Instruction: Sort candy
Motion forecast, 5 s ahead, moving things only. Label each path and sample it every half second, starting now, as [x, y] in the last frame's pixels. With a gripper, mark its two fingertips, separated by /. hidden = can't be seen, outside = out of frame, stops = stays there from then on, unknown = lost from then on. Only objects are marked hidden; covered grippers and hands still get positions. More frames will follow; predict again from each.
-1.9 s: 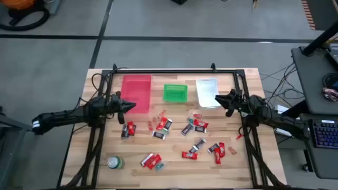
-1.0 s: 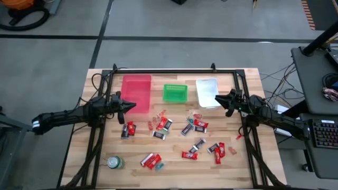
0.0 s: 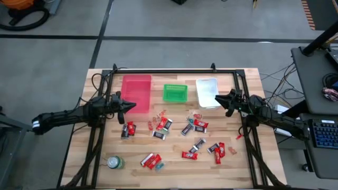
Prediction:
robot's left gripper: [136, 105]/[136, 105] [136, 103]/[136, 103] [131, 99]/[131, 99] [145, 101]/[145, 101] [135, 120]/[135, 120] [131, 128]/[131, 128] [128, 128]/[128, 128] [129, 128]/[133, 131] [130, 127]/[134, 130] [133, 131]/[133, 131] [142, 132]/[142, 132]
robot's right gripper: [214, 99]/[214, 98] [214, 99]/[214, 98] [215, 97]/[215, 96] [213, 96]/[213, 94] [209, 94]/[211, 93] [207, 95]/[209, 94] [206, 95]/[208, 93] [206, 96]/[207, 95] stops

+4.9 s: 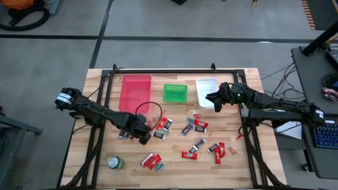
robot's left gripper: [139, 133]/[139, 133] [141, 115]/[141, 115] [137, 89]/[137, 89] [135, 86]/[137, 87] [145, 93]/[147, 95] [160, 123]/[160, 126] [161, 123]/[162, 126] [156, 121]/[156, 124] stops
robot's right gripper: [206, 97]/[207, 96] [206, 98]/[207, 96] [206, 98]/[207, 96] [205, 99]/[206, 97] [204, 105]/[205, 104] [202, 120]/[203, 118] [198, 130]/[198, 127] [192, 128]/[190, 122] [189, 129]/[187, 123] [187, 129]/[187, 127] [185, 127]/[185, 127]

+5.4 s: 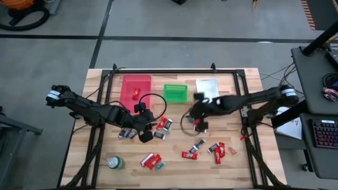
robot's right gripper: [192, 110]/[192, 110] [200, 103]/[200, 103] [209, 118]/[209, 118] [208, 114]/[208, 114] [207, 113]/[207, 113] [207, 114]/[207, 114] [205, 122]/[205, 121] [208, 118]/[208, 118] [205, 115]/[205, 115] stops

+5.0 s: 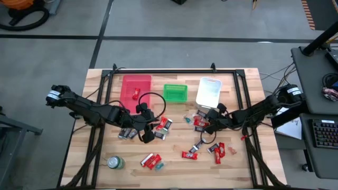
brown Hershey's bar: [202, 114] [204, 119] [205, 123] stops
red KitKat bar: [201, 123] [201, 127] [201, 130] [201, 130] [201, 130] [201, 130] [200, 131] stops
brown Hershey's bar: [200, 129] [199, 132] [199, 135] [199, 135] [199, 135] [199, 136] stops
pink hard candy: [198, 118] [197, 121] [196, 125] stops
robot's right gripper: [206, 116]/[206, 116] [206, 122]/[206, 122] [211, 126]/[211, 126] [206, 124]/[206, 124] [206, 125]/[207, 122] [204, 127]/[205, 123] [207, 126]/[208, 123] [207, 127]/[208, 124] [205, 128]/[207, 123] [206, 128]/[209, 123] [209, 127]/[211, 123]

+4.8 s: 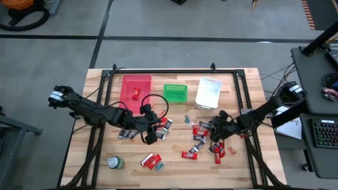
robot's left gripper: [162, 123]/[163, 125] [162, 123]/[163, 125] [162, 123]/[163, 125] [162, 123]/[163, 125] [172, 124]/[172, 127] [190, 125]/[190, 127] [200, 126]/[200, 129] [196, 128]/[196, 128] [197, 129]/[197, 129] stops

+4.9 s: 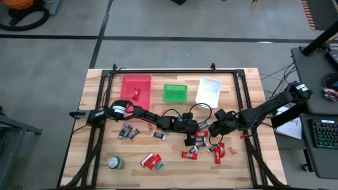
robot's right gripper: [211, 125]/[213, 123] [210, 125]/[212, 122] [209, 128]/[210, 125] [207, 129]/[208, 124] [205, 129]/[205, 122] [206, 129]/[206, 123] [206, 127]/[206, 127] [204, 126]/[204, 126] [206, 127]/[206, 127] [207, 129]/[210, 126] [204, 126]/[209, 121]

